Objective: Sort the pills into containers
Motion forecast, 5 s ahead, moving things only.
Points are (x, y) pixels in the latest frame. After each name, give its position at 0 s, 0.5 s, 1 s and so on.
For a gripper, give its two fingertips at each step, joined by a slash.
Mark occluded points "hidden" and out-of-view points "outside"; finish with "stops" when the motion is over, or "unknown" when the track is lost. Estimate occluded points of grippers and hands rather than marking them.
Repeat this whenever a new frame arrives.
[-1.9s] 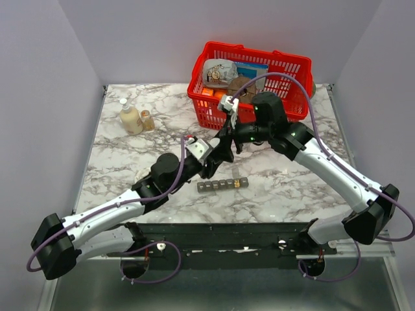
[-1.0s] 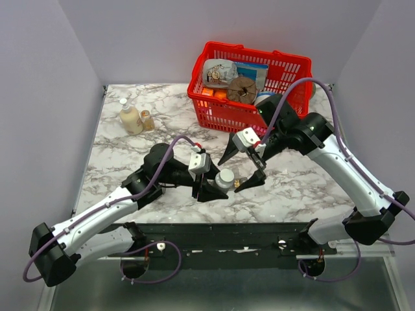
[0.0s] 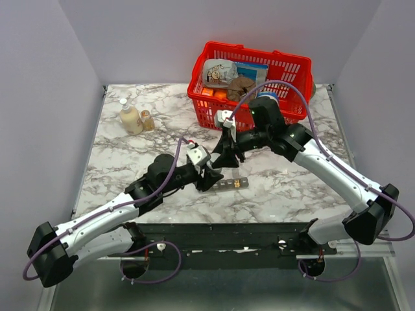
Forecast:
white-capped pill bottle: (215, 163) (210, 154) (208, 163) (212, 168) (216, 172) (214, 170) (210, 166) (212, 169) (218, 176) (207, 160) (207, 147)
robot's left gripper: (217, 163)/(224, 174) (212, 156)/(220, 164) (214, 162)/(220, 174) (226, 178)/(226, 191) (226, 179)/(226, 192) (211, 156)/(218, 166) (207, 142)/(217, 151) (220, 169)/(223, 183) (225, 178)/(225, 191) (212, 158)/(218, 169) (210, 145)/(219, 154)
robot's right gripper: (212, 166)/(211, 156) (204, 161)/(208, 145) (224, 170)/(217, 143) (227, 183)/(214, 160) (221, 178)/(215, 167) (206, 156)/(206, 147) (205, 148)/(211, 131) (226, 174)/(214, 145) (221, 182)/(212, 167) (206, 163)/(203, 152) (199, 154)/(202, 133)

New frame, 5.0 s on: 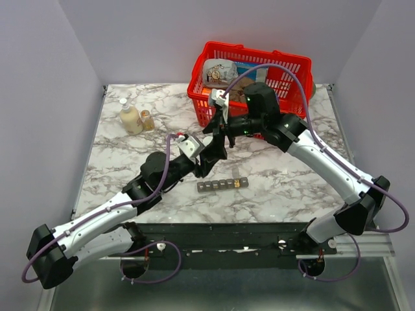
white-capped pill bottle: (207, 146) (213, 168) (214, 170) (213, 170) (211, 169) (210, 166) (212, 169) (211, 168) (207, 161) (205, 147) (207, 162)
robot's left gripper: (211, 146)/(220, 155) (220, 168)/(222, 181) (222, 171)/(224, 183) (219, 171)/(222, 183) (216, 169)/(220, 181) (215, 166)/(219, 178) (218, 173)/(221, 185) (219, 172)/(221, 185) (208, 159)/(214, 170) (205, 145)/(214, 154) (212, 161)/(217, 173)
robot's right gripper: (200, 155)/(202, 133) (225, 174)/(213, 147) (218, 180)/(209, 162) (212, 174)/(208, 162) (209, 175)/(203, 160) (210, 177)/(204, 156) (213, 178)/(204, 153) (212, 173)/(208, 161) (202, 161)/(201, 150) (197, 151)/(204, 134) (218, 164)/(211, 138)

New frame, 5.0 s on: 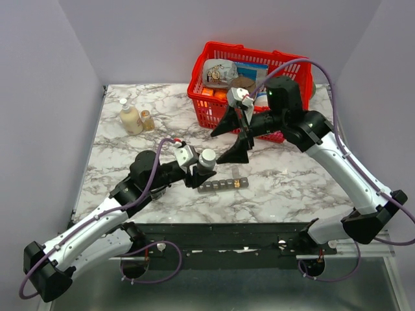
white-capped pill bottle: (206, 161) (213, 171) (214, 171) (222, 170) (265, 167) (308, 163) hidden hidden (327, 172) stops
robot's left gripper: (211, 159)/(217, 172) (220, 174)/(222, 187) (220, 173)/(222, 186) (218, 172)/(221, 187) (197, 167)/(206, 190) (186, 165)/(198, 185) (190, 164)/(201, 184) (193, 166)/(204, 186) (200, 172)/(205, 192) (213, 175)/(214, 193) (218, 183)/(218, 194)
robot's right gripper: (216, 161)/(211, 136) (225, 187)/(211, 162) (217, 184)/(208, 166) (214, 180)/(208, 167) (236, 172)/(236, 160) (303, 159)/(313, 154) (322, 167)/(334, 164) (320, 171)/(341, 164) (284, 167)/(291, 152) (249, 162)/(251, 157) (247, 162)/(249, 159)

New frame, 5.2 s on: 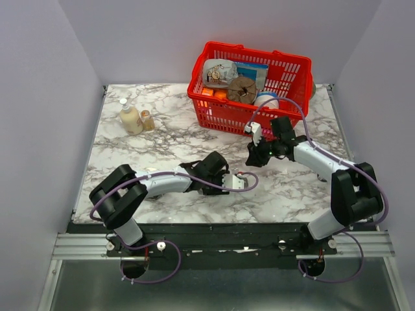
robot's left gripper: (218, 184)/(217, 192) (215, 187)/(215, 195) (219, 186)/(218, 195) (218, 185)/(219, 194) (218, 186)/(220, 194) (220, 187)/(222, 194) (219, 185)/(221, 193) (222, 182)/(224, 189) (217, 181)/(222, 194) (203, 153)/(216, 171) (167, 128)/(187, 139)
robot's right gripper: (246, 164)/(247, 161) (242, 168)/(244, 166) (237, 171)/(238, 169) (236, 179)/(237, 177) (237, 181)/(238, 179) (236, 175)/(237, 174) (239, 187)/(239, 187) (241, 182)/(242, 180) (246, 184)/(248, 179) (264, 171)/(273, 154) (307, 125)/(336, 119)

